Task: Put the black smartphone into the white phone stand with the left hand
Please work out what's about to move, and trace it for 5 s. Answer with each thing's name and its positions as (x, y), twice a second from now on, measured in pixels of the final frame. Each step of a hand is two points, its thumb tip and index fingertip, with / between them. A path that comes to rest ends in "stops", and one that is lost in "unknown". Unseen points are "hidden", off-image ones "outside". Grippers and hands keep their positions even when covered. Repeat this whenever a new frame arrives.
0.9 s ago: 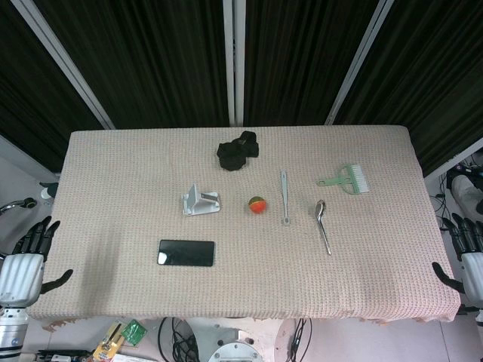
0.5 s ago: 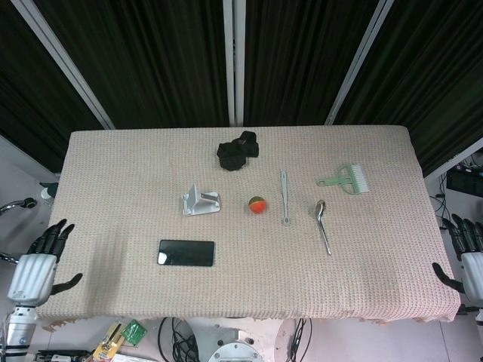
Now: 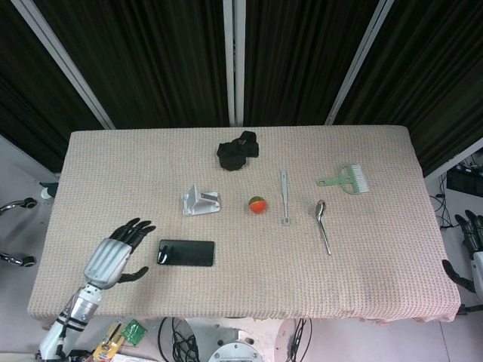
black smartphone: (186, 253) (186, 253) (186, 253) (186, 252) (184, 251) (181, 246) (171, 230) (143, 192) (166, 191) (190, 192) (195, 189)
left robot hand: (147, 268)/(155, 227) (182, 269)/(193, 232) (197, 269)/(208, 234) (196, 267)/(205, 235) (194, 265)/(202, 236) (192, 260)/(198, 232) (182, 240)/(180, 216) (151, 198)/(143, 183) (175, 200)/(167, 178) (199, 204)/(193, 178) (204, 201)/(198, 175)
right robot hand: (444, 261)/(456, 216) (455, 260)/(470, 215) (460, 261)/(477, 215) (461, 262)/(478, 216) (461, 262)/(478, 216) (460, 262)/(476, 216) (461, 262)/(478, 216) (454, 262)/(469, 216) (456, 263)/(471, 217) (455, 262)/(469, 216) (460, 262)/(475, 216)

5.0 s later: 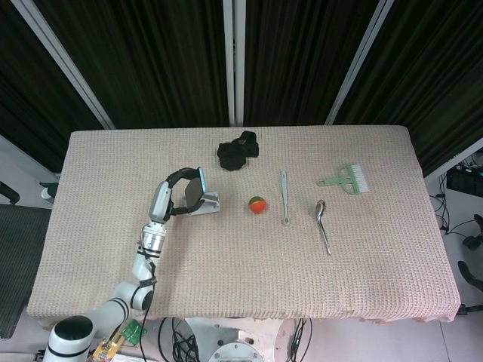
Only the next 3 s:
left robot hand: (204, 201)/(198, 175) (203, 201)/(198, 176) (202, 201)/(197, 177) (202, 201)/(196, 178) (202, 202)/(189, 180) (200, 211)/(186, 181) (150, 227)/(136, 182)
right robot hand: (460, 262)/(475, 216) (457, 261)/(472, 214) (458, 261)/(473, 215) (459, 262)/(473, 215) (461, 262)/(476, 215) (461, 261)/(476, 214) (440, 260)/(449, 215)

